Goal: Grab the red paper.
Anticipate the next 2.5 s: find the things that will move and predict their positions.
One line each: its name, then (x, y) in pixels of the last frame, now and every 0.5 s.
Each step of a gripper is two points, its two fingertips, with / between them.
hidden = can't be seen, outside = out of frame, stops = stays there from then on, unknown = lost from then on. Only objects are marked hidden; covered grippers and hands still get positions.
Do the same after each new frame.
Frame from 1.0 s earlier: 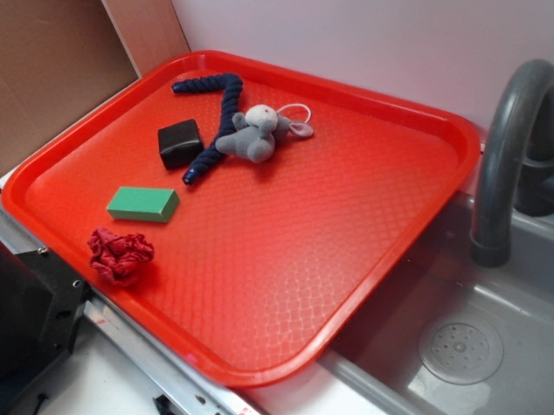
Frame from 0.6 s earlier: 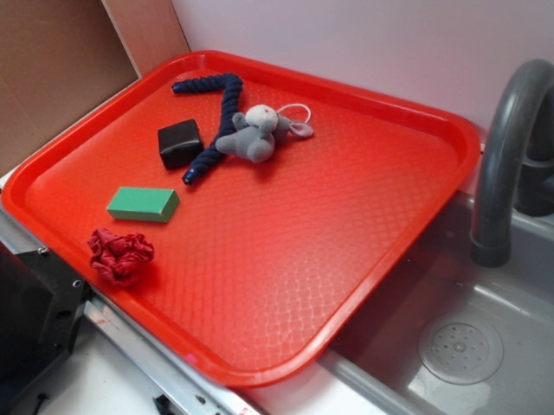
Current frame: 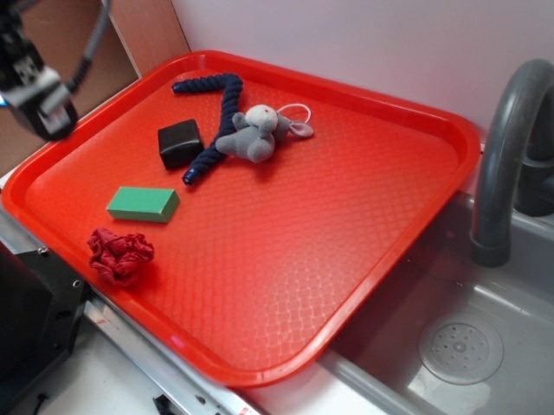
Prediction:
robot's right gripper: (12, 104)/(56, 130) (62, 177)/(104, 207) (82, 230)/(121, 263) (94, 249)/(131, 281) (102, 259)/(131, 284) (104, 225)/(132, 247)

